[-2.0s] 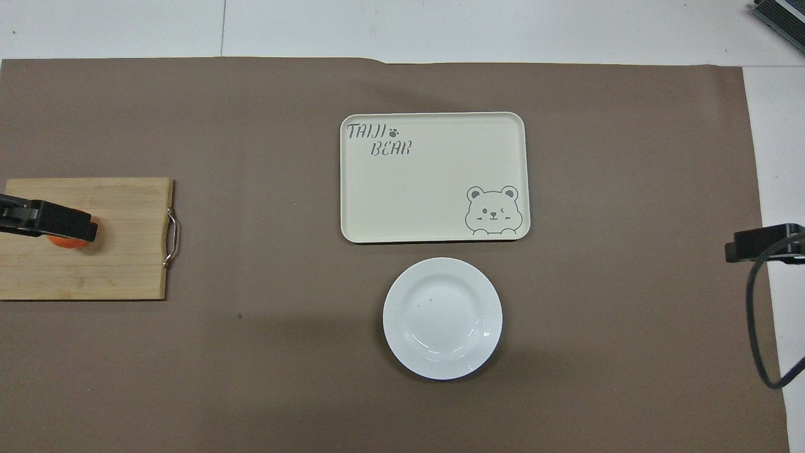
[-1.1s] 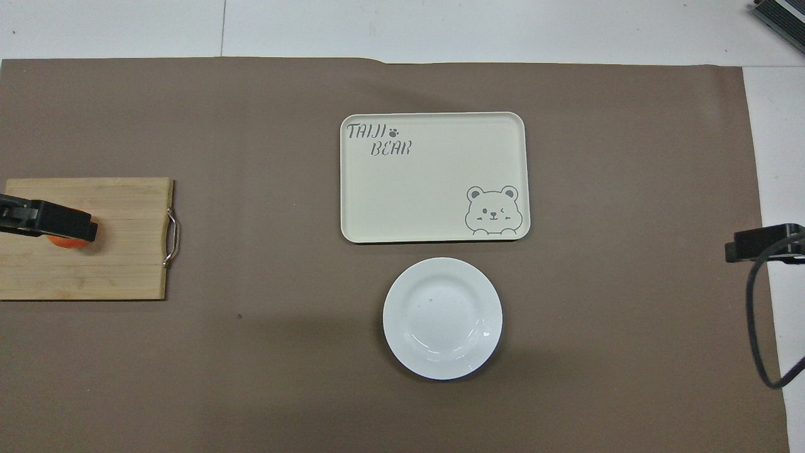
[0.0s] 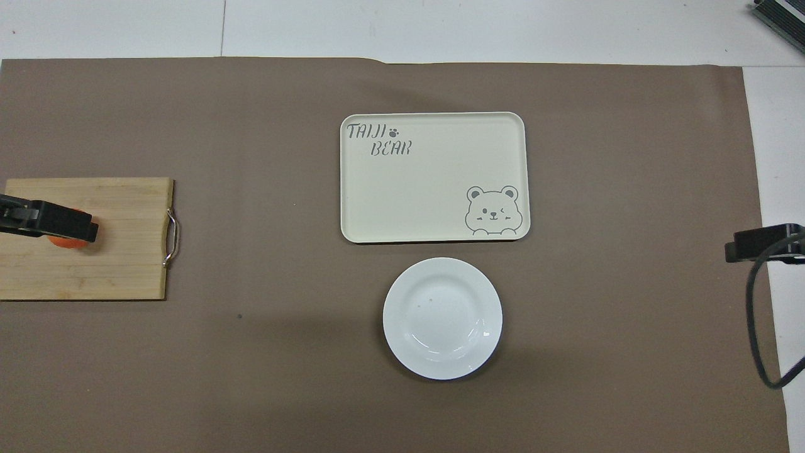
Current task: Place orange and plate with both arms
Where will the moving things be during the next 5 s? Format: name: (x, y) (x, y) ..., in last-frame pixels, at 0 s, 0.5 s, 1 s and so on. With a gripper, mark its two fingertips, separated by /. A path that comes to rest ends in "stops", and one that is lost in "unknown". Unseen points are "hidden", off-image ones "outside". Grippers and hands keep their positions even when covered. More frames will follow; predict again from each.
orange: (70, 229) (70, 229) (70, 229) (70, 229) (70, 229) (70, 229) (70, 229) (70, 229) (74, 226) (102, 205) (186, 207)
robot's left gripper: (87, 231)/(12, 224) (86, 231)/(12, 224) (86, 231)/(12, 224) (60, 225)/outside (26, 205)/outside (53, 215)/outside (75, 219)/(25, 217) (85, 227)/(36, 226) (86, 226)/(47, 225) (111, 203)/(71, 197) (190, 205)/(149, 193)

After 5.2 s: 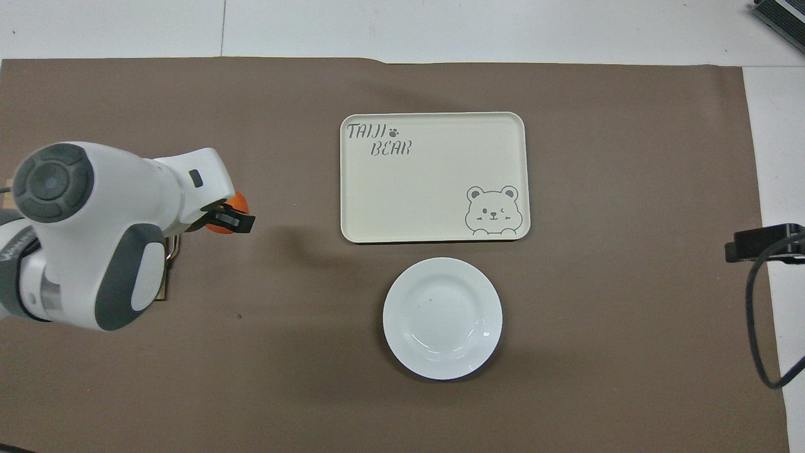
orange: (225, 213) (294, 239) hidden (444, 312) (448, 320) stops
robot's left gripper: (239, 216)/(200, 202) (371, 271)/(333, 256) (440, 297)/(403, 283) (460, 319)/(424, 303) (465, 325)/(422, 306) (416, 281)/(368, 269) (317, 237)/(268, 235) (200, 219)/(152, 213) (102, 209)/(45, 197) (54, 217)/outside (65, 219)/outside
robot's right gripper: outside/(732, 252) outside/(732, 252) outside/(732, 252) outside/(732, 252) outside/(738, 252) (788, 256)/(716, 250) (733, 248)/(672, 241) (661, 238)/(615, 230) (599, 234)/(563, 227) (548, 253)/(518, 251) (521, 280)/(496, 280)

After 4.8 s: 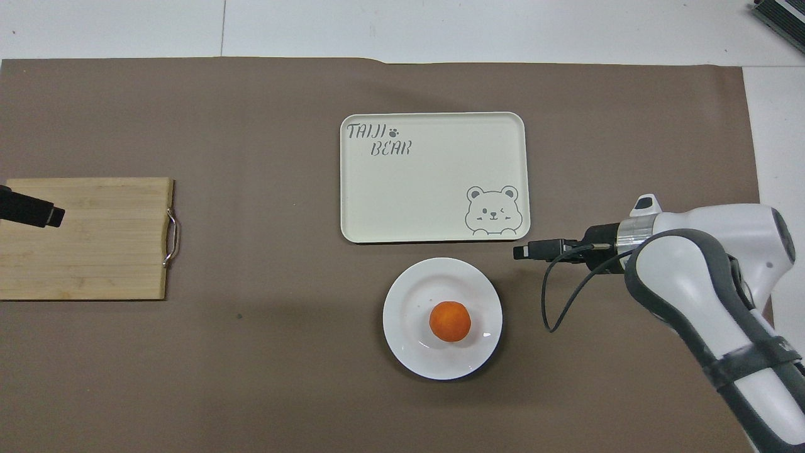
orange: (450, 321) (450, 321) (450, 321) (450, 321) (447, 321) (432, 321) (417, 316) (405, 296) (406, 255) (421, 210) (407, 144)
white round plate: (443, 318) (443, 318) (443, 318) (443, 318) (441, 318) (435, 315) (434, 305) (433, 288) (432, 247) (432, 186) (429, 134)
robot's left gripper: (67, 216)/outside (58, 219)/outside (56, 223)/outside (59, 234)/outside (70, 235)/outside (90, 254)/(21, 241) (81, 241)/(9, 228) (85, 237)/(13, 226) (83, 236)/(11, 226) stops
robot's right gripper: (528, 269)/(501, 268) (517, 291)/(492, 291) (505, 309)/(480, 307) (505, 313)/(480, 312) (493, 313)/(482, 313) (487, 311)/(486, 311) (486, 294)/(485, 294) (489, 282)/(488, 282) (488, 254)/(487, 254) (492, 195)/(491, 194) (483, 145)/(483, 144)

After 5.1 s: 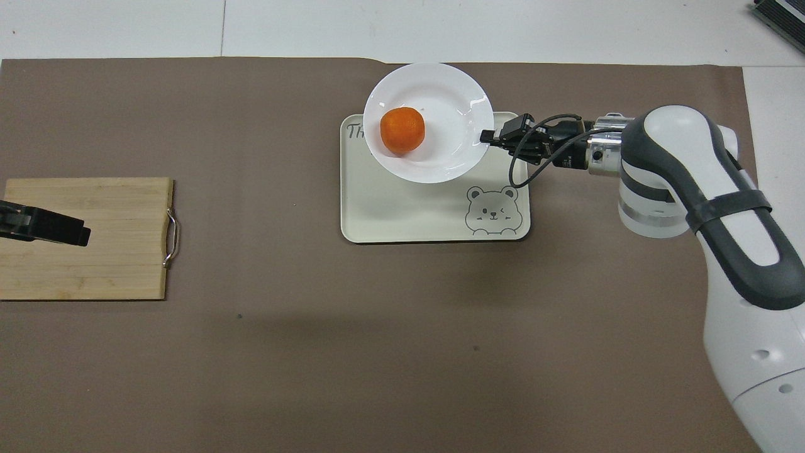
orange: (402, 130) (402, 143) (418, 185) (414, 189) (402, 178) (409, 166) (442, 151) (449, 155) (430, 148) (434, 148) (446, 154)
white round plate: (429, 123) (427, 137) (431, 163) (428, 169) (429, 175) stops
robot's right gripper: (483, 138)/(482, 137) (476, 150)/(476, 149) (482, 168)/(482, 168) (478, 175)/(477, 175) (480, 179)/(479, 179) (493, 179)/(479, 172) (524, 169)/(497, 168) (569, 157)/(530, 158) (620, 152)/(573, 157) (681, 166)/(629, 161) (753, 196)/(690, 192)

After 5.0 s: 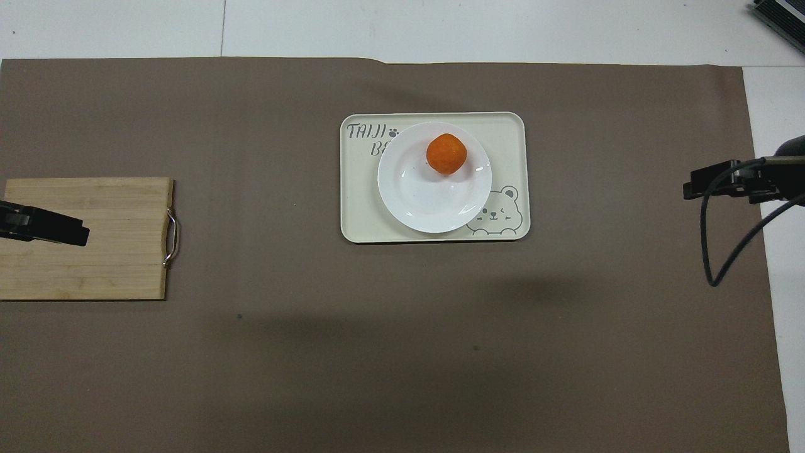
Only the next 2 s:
robot's right gripper: (747, 194)/(686, 190) outside/(735, 205) outside/(734, 224) outside/(738, 220) outside/(742, 215)

